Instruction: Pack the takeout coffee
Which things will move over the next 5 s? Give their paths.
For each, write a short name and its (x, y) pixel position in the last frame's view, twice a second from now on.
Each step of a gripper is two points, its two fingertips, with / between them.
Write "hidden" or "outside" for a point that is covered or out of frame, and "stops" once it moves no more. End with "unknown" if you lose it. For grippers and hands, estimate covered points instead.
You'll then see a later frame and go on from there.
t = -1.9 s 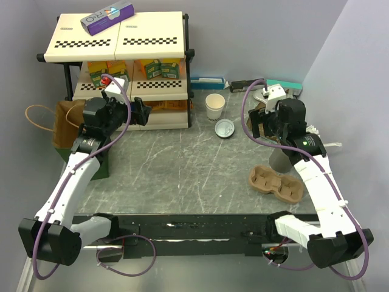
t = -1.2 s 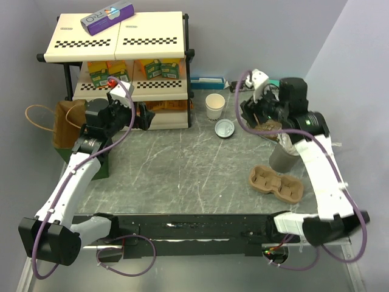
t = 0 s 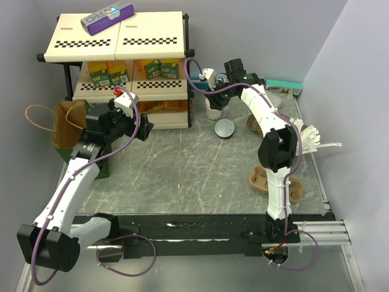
robot's right gripper: (211, 109)/(214, 102) (204, 108)/(209, 102) (206, 110)/(210, 104) (207, 108)/(210, 105) (208, 107)/(210, 106) (209, 107)/(210, 107) (211, 106)/(211, 106) (212, 105)/(212, 105) (210, 104)/(210, 104) (205, 101)/(205, 101) (207, 102)/(207, 102)

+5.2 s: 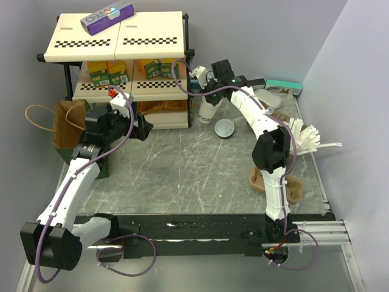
outer white paper cup: (208, 109) (205, 114) (205, 113) (210, 112) (207, 113) (201, 121) (194, 131) (189, 140) (188, 140) (191, 132) (190, 135)
inner white paper cup: (209, 108) (207, 112) (206, 111) (210, 110) (207, 111) (201, 119) (195, 129) (189, 138) (189, 138) (191, 130) (190, 134)
robot's left gripper: (134, 118)/(152, 125) (134, 118)/(152, 125) (135, 119)/(153, 125) (135, 119)/(153, 126) (136, 119)/(154, 125) (153, 131)/(166, 130) (169, 137)/(179, 137) (173, 141)/(182, 137) (175, 140)/(185, 135) (174, 140)/(185, 134) (169, 147)/(181, 139)
robot's right gripper: (208, 102)/(208, 102) (206, 106)/(206, 106) (204, 106)/(204, 106) (207, 106)/(207, 106) (203, 108)/(203, 108) (203, 106)/(203, 106) (190, 129)/(190, 129) (185, 131)/(185, 131) (184, 131)/(184, 131) (185, 131)/(185, 131) (182, 134)/(182, 134)

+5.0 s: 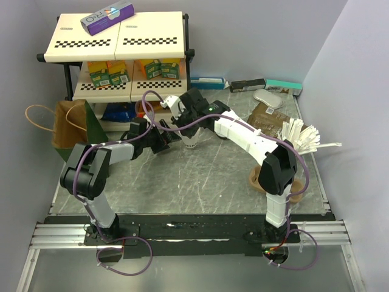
outer white paper cup: (190, 135) (189, 139) (188, 142) (191, 140) (198, 147) (210, 173) (223, 173) (228, 169) (227, 163) (206, 166) (194, 167)
inner white paper cup: (190, 133) (189, 138) (188, 140) (190, 138) (197, 145) (212, 175) (224, 176) (229, 172) (227, 165) (206, 165) (194, 165)
robot's right gripper: (182, 134)/(182, 134) (183, 134)/(183, 134) (183, 134)/(183, 134) (183, 134)/(183, 134) (180, 135)/(180, 135) (178, 135)/(178, 135) (216, 166)/(218, 154) (233, 185)/(231, 175) (229, 169)/(229, 169) (210, 147)/(210, 147) (201, 148)/(201, 148)

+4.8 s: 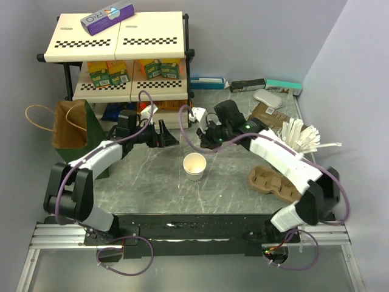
outer white paper cup: (194, 167) (194, 167) (194, 168) (194, 169) (194, 168) (194, 167) (192, 158) (190, 153) (188, 151) (190, 149) (192, 149)
inner white paper cup: (194, 165) (194, 165) (194, 166) (194, 167) (194, 166) (194, 165) (192, 156) (190, 152) (188, 149) (190, 147) hidden
robot's left gripper: (168, 143)/(179, 143) (163, 142)/(175, 144) (161, 144)/(173, 146) (161, 144)/(173, 146) (161, 144)/(173, 146) (161, 144)/(173, 146) (166, 150)/(177, 149) (170, 152)/(180, 151) (172, 151)/(182, 149) (172, 152)/(183, 148) (169, 149)/(182, 146)
robot's right gripper: (201, 146)/(201, 146) (200, 157)/(202, 143) (201, 177)/(197, 167) (199, 175)/(197, 170) (199, 174)/(197, 170) (198, 173)/(198, 171) (192, 160)/(192, 160) (188, 150)/(188, 150) (185, 151)/(185, 151) (185, 151)/(185, 151) (180, 143)/(180, 143)

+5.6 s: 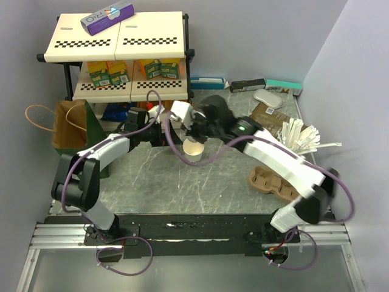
outer white paper cup: (193, 150) (193, 150) (193, 150) (193, 150) (193, 150) (193, 150) (193, 150) (193, 150) (201, 129) (246, 127) (258, 136)
robot's left gripper: (171, 144)/(182, 143) (166, 140)/(178, 144) (166, 143)/(178, 147) (166, 144)/(178, 148) (166, 143)/(178, 147) (155, 143)/(168, 148) (149, 144)/(163, 147) (149, 144)/(163, 147) (150, 145)/(164, 147) (154, 143)/(166, 144) (155, 142)/(167, 142)
robot's right gripper: (187, 133)/(187, 133) (212, 173)/(212, 173) (210, 178)/(210, 178) (211, 183)/(211, 178) (206, 163)/(207, 153) (193, 160)/(192, 149) (193, 159)/(192, 150) (193, 156)/(193, 155) (198, 135)/(198, 135) (241, 125)/(241, 125) (254, 137)/(254, 137)

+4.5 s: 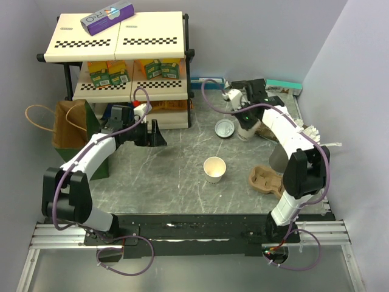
outer white paper cup: (248, 128) (259, 137) (260, 136) (260, 136) (260, 136) hidden hidden hidden hidden hidden hidden
robot's left gripper: (154, 143)/(167, 144) (155, 141)/(167, 142) (155, 140)/(167, 141) (160, 136)/(172, 140) (156, 134)/(168, 140) (150, 135)/(162, 142) stops
robot's right gripper: (243, 127)/(243, 127) (255, 136)/(255, 136) (254, 136)/(258, 133) (240, 128)/(244, 122) (223, 133)/(221, 128) (231, 139)/(229, 135) (232, 137)/(231, 132) (232, 136)/(231, 132) (233, 136)/(232, 133) stops

